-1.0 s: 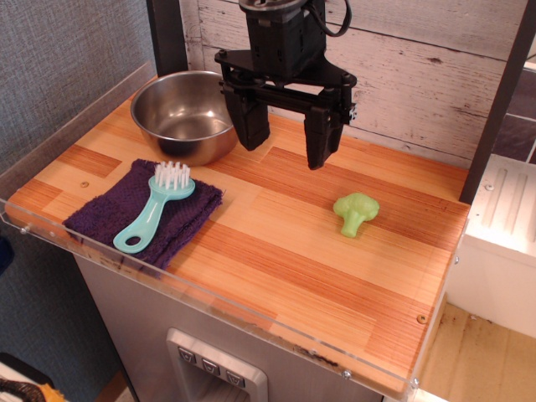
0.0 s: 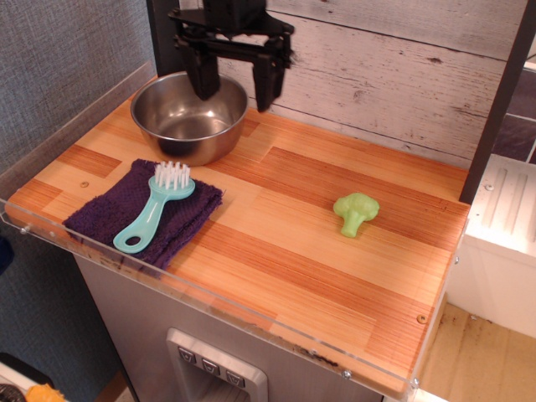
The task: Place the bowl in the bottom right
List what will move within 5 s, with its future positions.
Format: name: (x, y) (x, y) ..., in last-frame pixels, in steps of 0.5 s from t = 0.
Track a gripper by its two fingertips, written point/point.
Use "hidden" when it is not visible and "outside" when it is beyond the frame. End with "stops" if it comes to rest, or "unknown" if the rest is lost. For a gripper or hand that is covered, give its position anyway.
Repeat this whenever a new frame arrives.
stainless steel bowl: (189, 118) (186, 120) (182, 122) (178, 124) (158, 118) (166, 107) (249, 170) (282, 233) (276, 250) (289, 248) (293, 250)
black robot gripper: (207, 97)/(263, 110) (209, 109)/(251, 120) (212, 122)/(238, 131) (214, 134)/(226, 141) (184, 114)/(193, 120) (189, 93)/(198, 99) (278, 164)/(286, 171) (321, 243)/(330, 251) (312, 276)/(325, 287) (319, 259)/(375, 298) (272, 200)/(355, 236)

